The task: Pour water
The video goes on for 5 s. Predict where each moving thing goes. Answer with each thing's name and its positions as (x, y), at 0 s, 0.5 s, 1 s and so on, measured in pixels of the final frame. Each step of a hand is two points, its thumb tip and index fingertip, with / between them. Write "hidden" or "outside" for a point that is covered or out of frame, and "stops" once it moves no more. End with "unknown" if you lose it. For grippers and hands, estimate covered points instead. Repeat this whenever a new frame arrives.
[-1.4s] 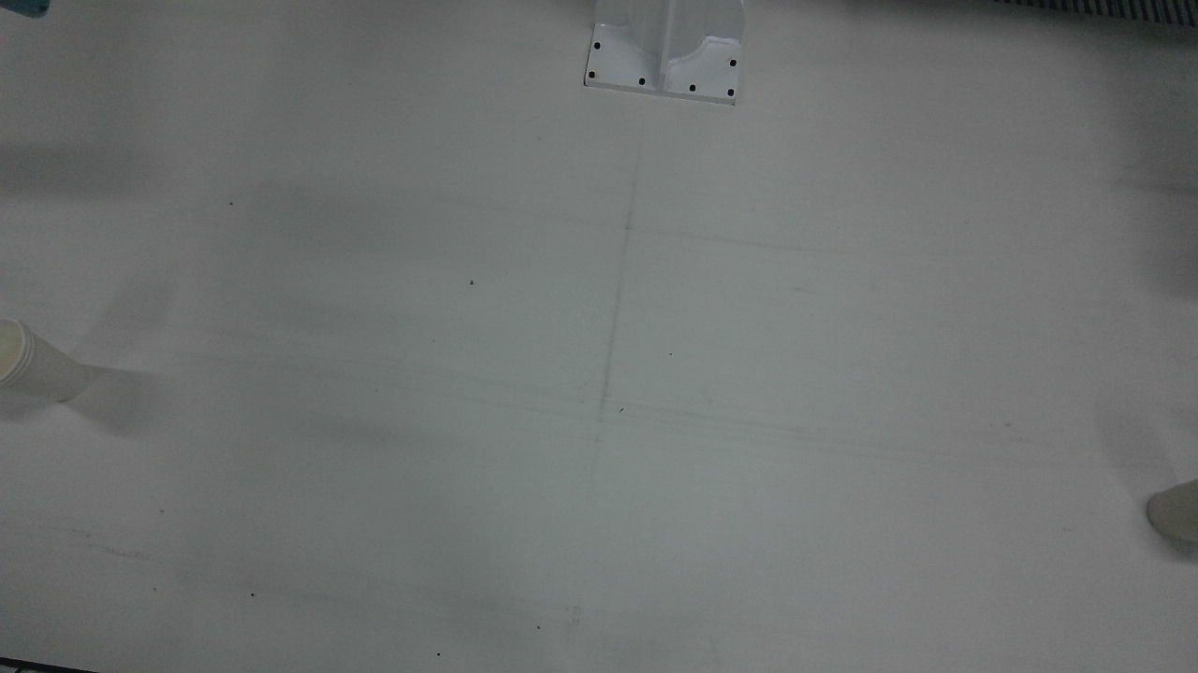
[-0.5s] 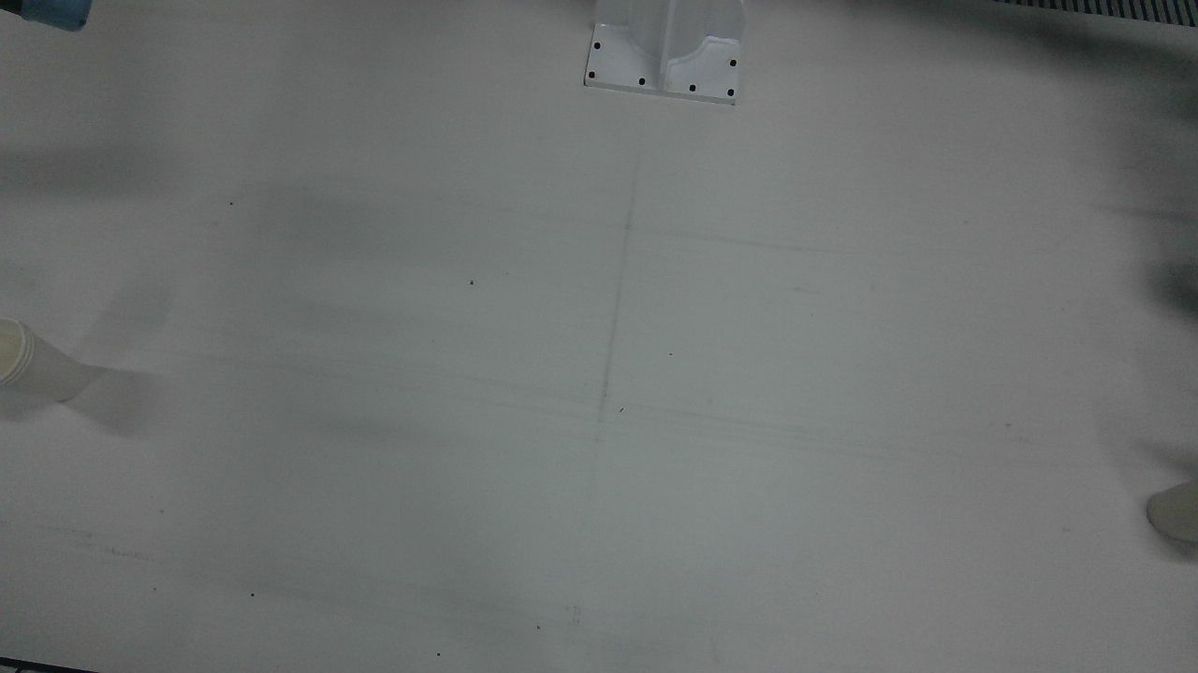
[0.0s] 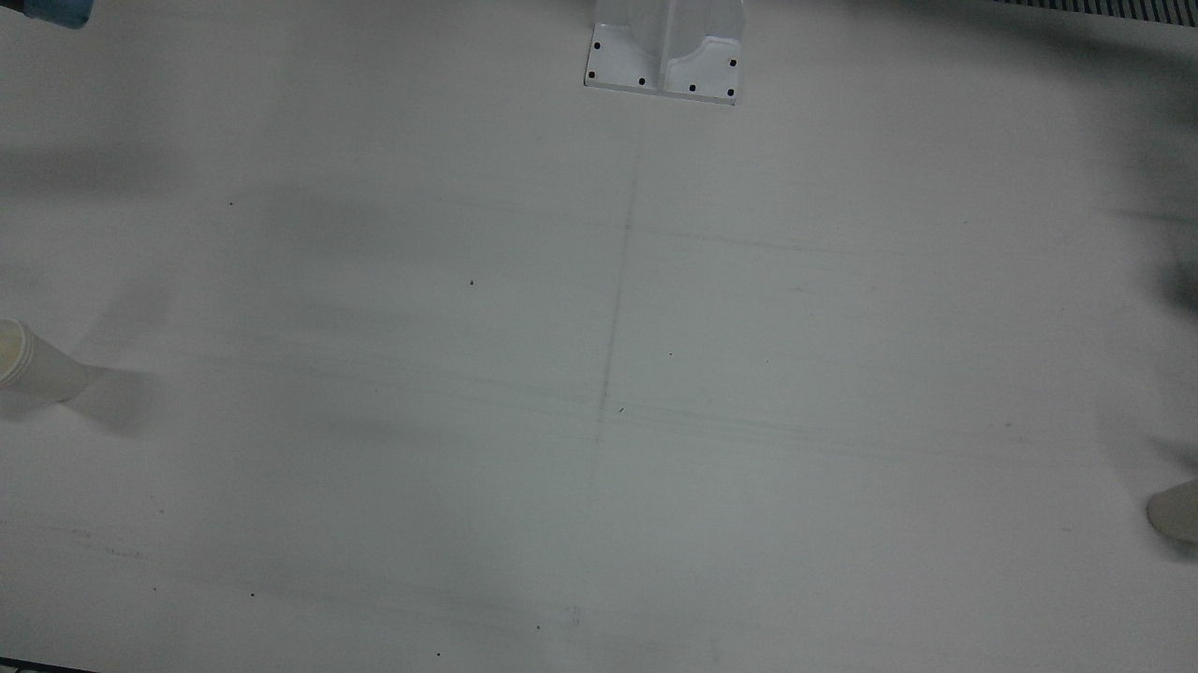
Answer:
right robot hand: outside outside outside (1191, 423)/(1196, 561) (1184, 426)/(1196, 561) (1181, 425)/(1196, 553) (1182, 424)/(1196, 540) (1179, 446)/(1196, 545) (1176, 468)/(1196, 551) (1173, 484)/(1196, 555) (1173, 483)/(1196, 553)

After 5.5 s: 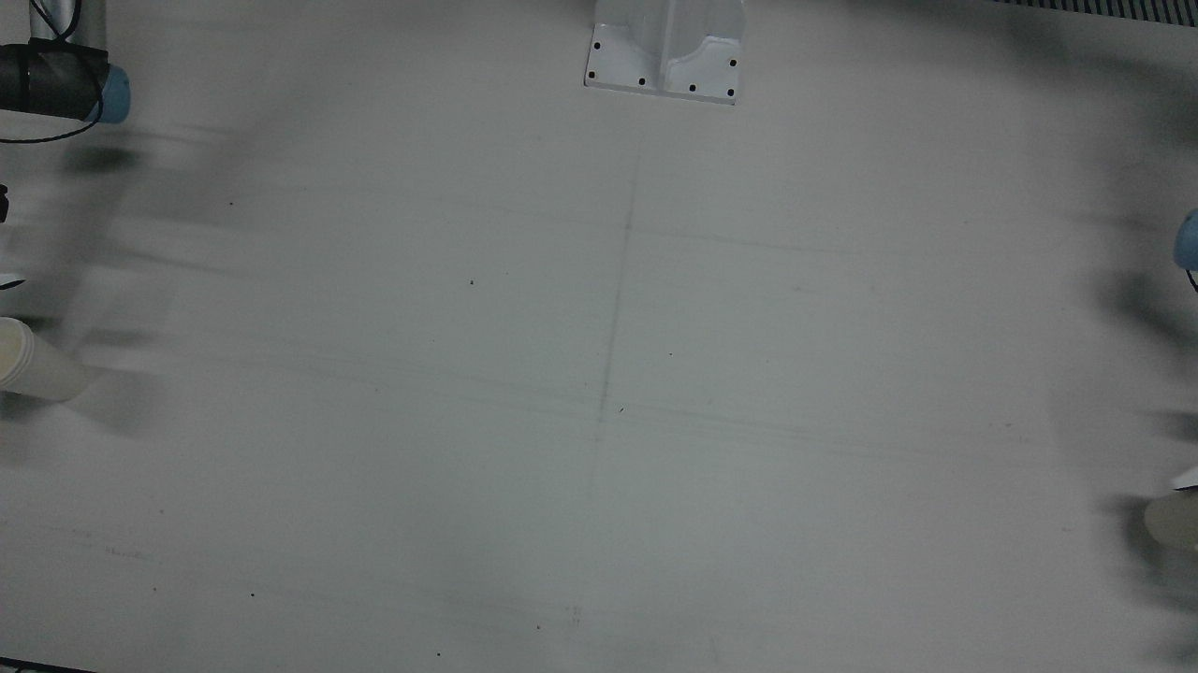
white paper cup: (32, 363) (32, 364) (32, 364) (29, 352) hidden hidden hidden hidden hidden hidden (195, 161)
beige paper cup: (1191, 522) (1192, 520) (1194, 518) (1193, 518) (1141, 504) (976, 441) (755, 352) (564, 254) (424, 173) (401, 196) (377, 220)
left robot hand: (22, 280)/(0, 389) (59, 301)/(20, 396) (96, 321)/(39, 404) (101, 344)/(51, 386) outside outside outside outside outside outside (206, 127)/(197, 193)
right robot hand: (1172, 482)/(1196, 551) (1177, 482)/(1196, 550) (1182, 481)/(1196, 548) (1180, 480)/(1196, 548) (1106, 468)/(1118, 530) (942, 408)/(938, 463) (738, 323)/(712, 371) (556, 231)/(518, 266) (419, 156)/(378, 178) (397, 180)/(356, 203) (375, 203)/(334, 227)

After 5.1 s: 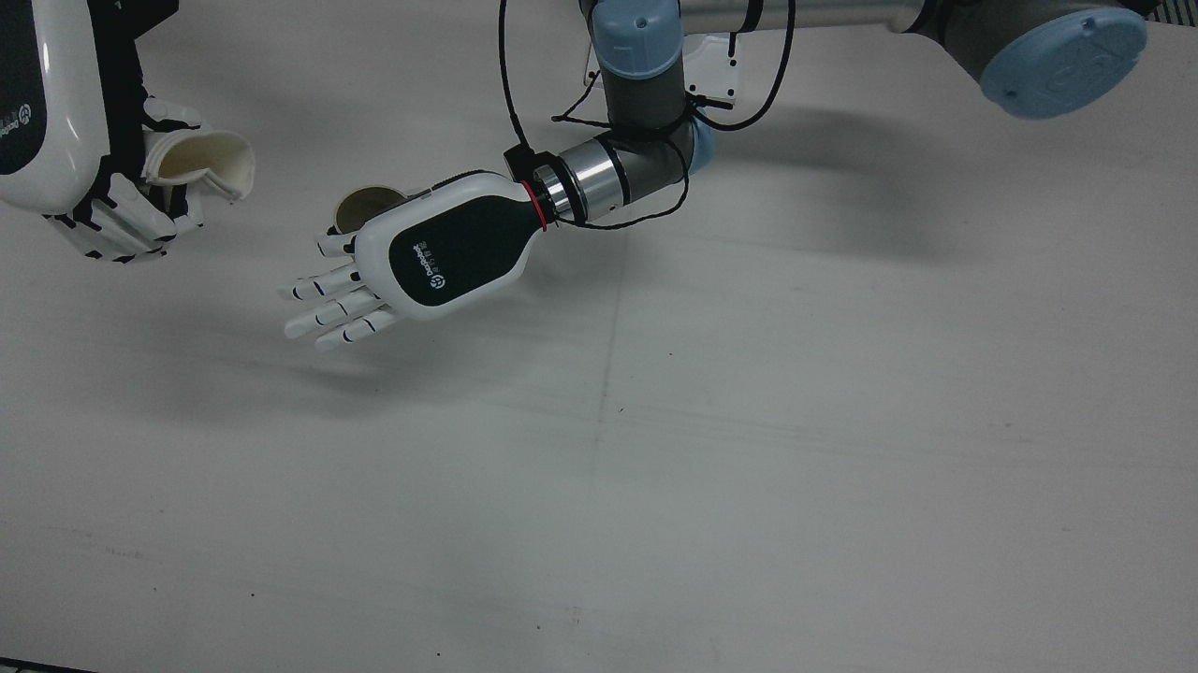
white paper cup: (195, 161) (211, 178) (166, 163) (124, 144) hidden hidden hidden hidden hidden hidden hidden
beige paper cup: (374, 222) (377, 227) (380, 228) (439, 269) (558, 355) (637, 409) (712, 457) (886, 493) (1050, 517) (1102, 514) (1126, 519)
left robot hand: (206, 127)/(197, 193) (222, 143)/(210, 207) (189, 124)/(166, 190) (155, 103)/(124, 170) outside outside outside outside outside outside outside
right robot hand: (372, 206)/(331, 230) (375, 210)/(334, 234) (378, 211)/(336, 237) (436, 245)/(393, 279) (553, 317)/(510, 368) (619, 367)/(585, 423) (680, 412)/(656, 474) (846, 451)/(837, 512) (1003, 480)/(1007, 538) (1054, 481)/(1061, 542) (1079, 487)/(1089, 556)

